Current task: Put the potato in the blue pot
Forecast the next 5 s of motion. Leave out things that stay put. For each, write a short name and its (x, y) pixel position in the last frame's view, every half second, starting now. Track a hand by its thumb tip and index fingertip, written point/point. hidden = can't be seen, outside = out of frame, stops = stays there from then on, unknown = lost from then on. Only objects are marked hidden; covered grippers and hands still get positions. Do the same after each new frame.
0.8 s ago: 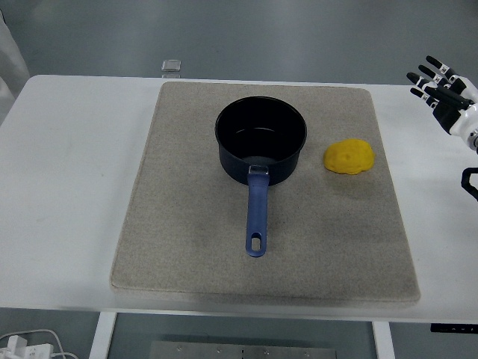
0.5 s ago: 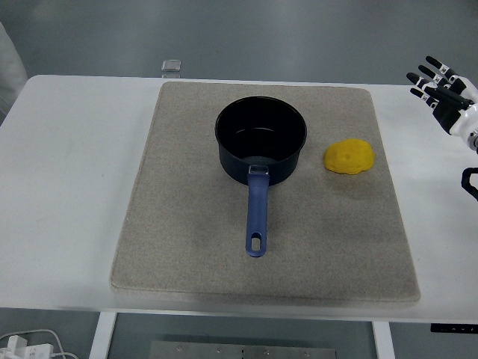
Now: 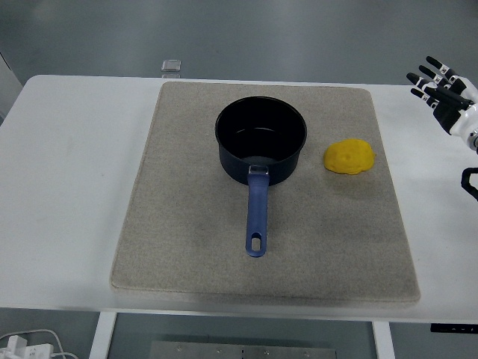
yellow potato: (349, 156) (349, 156) (349, 156) (349, 156) (349, 156) (349, 156) (349, 156) (349, 157) (353, 156) (353, 156) (362, 122)
five-fingered robot hand: (425, 89)/(407, 75) (423, 88)/(405, 74) (410, 95)/(393, 82) (378, 131)/(367, 92) (360, 161)/(350, 110) (357, 172)/(343, 124) (350, 174)/(335, 128) (353, 176)/(336, 139) (356, 174)/(342, 141) (357, 172)/(343, 141) (365, 139)/(353, 105)

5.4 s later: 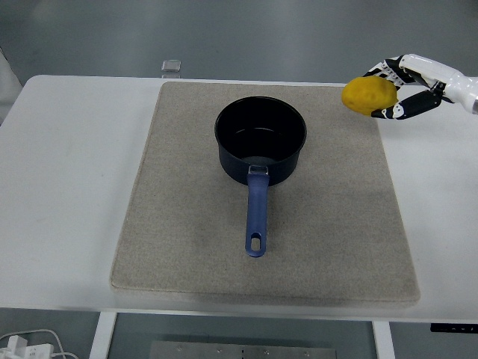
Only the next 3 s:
yellow potato: (369, 96) (340, 84) (270, 99) (256, 108) (261, 118) (269, 137) (261, 136)
five-fingered robot hand: (372, 114)/(361, 78) (343, 104)/(332, 66) (276, 117)/(260, 81) (262, 125)/(247, 89) (265, 123)/(247, 80) (267, 124)/(247, 69) (318, 78)/(324, 26)

